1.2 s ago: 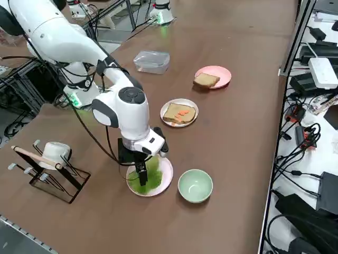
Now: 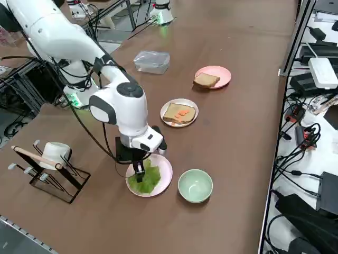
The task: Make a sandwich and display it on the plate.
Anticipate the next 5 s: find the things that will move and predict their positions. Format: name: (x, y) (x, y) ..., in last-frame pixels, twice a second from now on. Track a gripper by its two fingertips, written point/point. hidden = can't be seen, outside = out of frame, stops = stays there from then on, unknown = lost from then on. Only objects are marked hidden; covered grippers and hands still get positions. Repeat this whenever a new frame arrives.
green lettuce leaf: (144, 177) (162, 153) (179, 130) (196, 107) (199, 95) (197, 92) (190, 98) (182, 104) (182, 105) (182, 107) (181, 108)
gripper: (139, 180)/(139, 178) (141, 171)/(141, 170) (174, 138)/(174, 138) (197, 111)/(196, 111) (206, 94)/(205, 94) (200, 95)/(199, 95) (192, 100)/(191, 100) (186, 107)/(185, 106) stops

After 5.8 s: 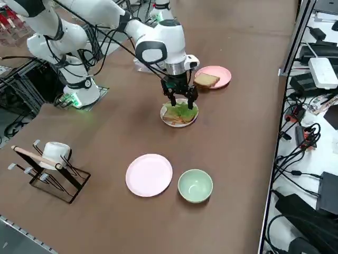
plain bread slice: (206, 80) (206, 80) (206, 80) (206, 80) (206, 80) (206, 80) (206, 80) (206, 80) (206, 80) (204, 78) (202, 73)
gripper: (192, 108)/(175, 105) (197, 96)/(180, 91) (205, 81)/(191, 72) (205, 80)/(201, 65) (205, 82)/(209, 65) (207, 86)/(215, 70) (202, 91)/(210, 76) (199, 93)/(207, 80) (201, 90)/(206, 82) (201, 86)/(202, 85) (200, 78)/(201, 76)

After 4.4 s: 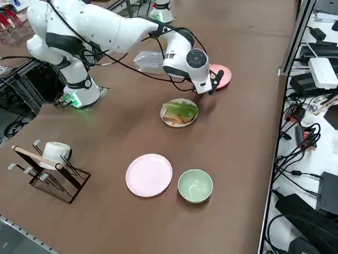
plain bread slice: (205, 79) (203, 74) (201, 69) (197, 69) (187, 85) (177, 101) (174, 101) (172, 101) stops
gripper: (202, 87)/(203, 85) (199, 81)/(200, 79) (200, 69)/(201, 67) (198, 67)/(198, 65) (193, 81)/(193, 79) (185, 96)/(184, 95) (180, 98)/(179, 97) stops

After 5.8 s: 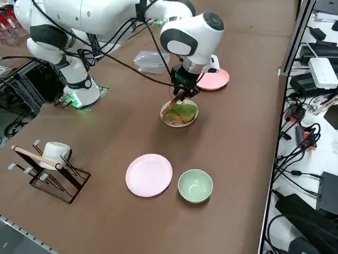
plain bread slice: (173, 103) (175, 106) (178, 109) (180, 112) stops
gripper: (182, 99)/(176, 95) (186, 102)/(176, 93) (196, 101)/(181, 89) (201, 97)/(186, 84) (203, 95)/(190, 80) (200, 87)/(192, 69) (193, 69)/(193, 52) (192, 55)/(196, 41) (176, 47)/(187, 32) (161, 42)/(174, 29) (152, 35)/(165, 22)

